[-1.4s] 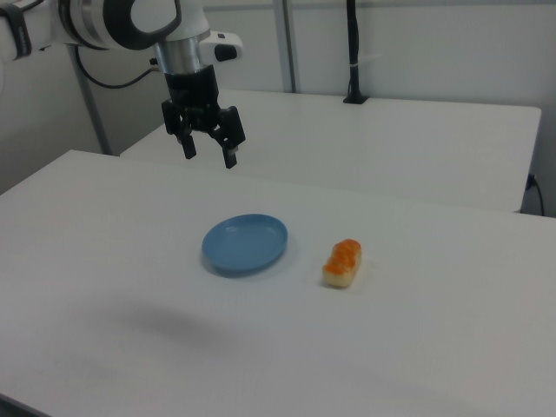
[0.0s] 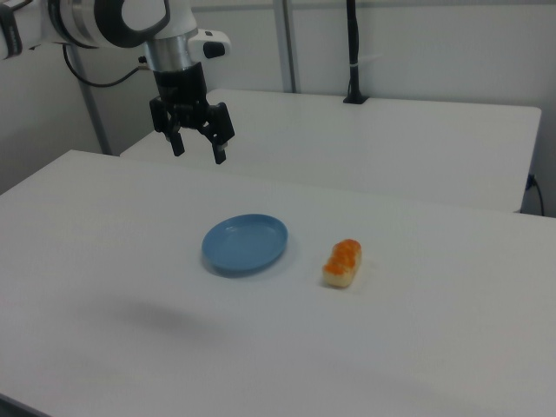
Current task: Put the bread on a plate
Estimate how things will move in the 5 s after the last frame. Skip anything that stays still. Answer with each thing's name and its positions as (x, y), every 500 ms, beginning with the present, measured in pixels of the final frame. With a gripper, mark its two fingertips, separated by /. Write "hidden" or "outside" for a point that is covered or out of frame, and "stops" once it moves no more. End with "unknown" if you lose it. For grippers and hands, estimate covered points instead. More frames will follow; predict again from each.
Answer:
orange-topped bread roll: (342, 263) (342, 263) (342, 263) (342, 263) (342, 263) (342, 263) (342, 263) (334, 250) (319, 227) (296, 222) (269, 223)
gripper: (223, 161)/(185, 155) (256, 165)/(217, 161) (306, 194)/(269, 190) (340, 218)/(305, 214) (360, 248)/(326, 241) (359, 263)/(326, 255) (360, 277)/(327, 268) (354, 276)/(340, 273) (347, 244)/(333, 241) (287, 217)/(272, 213) (243, 217)/(230, 214)

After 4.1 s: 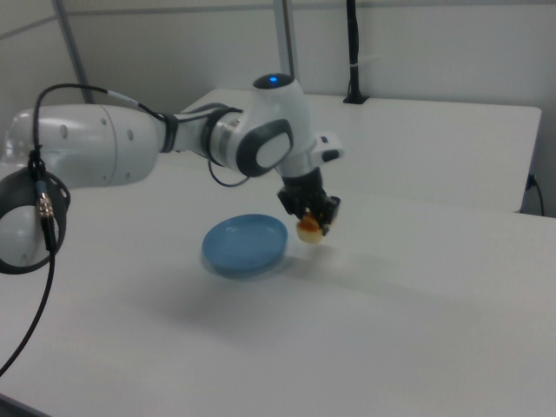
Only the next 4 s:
orange-topped bread roll: (315, 221) (289, 222) (262, 223) (236, 224) (239, 230) (242, 236) stops
gripper: (330, 235)/(317, 232) (273, 215)/(258, 211) (240, 224)/(227, 220) (248, 236)/(232, 232) (261, 240)/(231, 235) (256, 223)/(226, 217) (227, 175)/(195, 167) (190, 163)/(155, 155) (185, 170)/(150, 162)

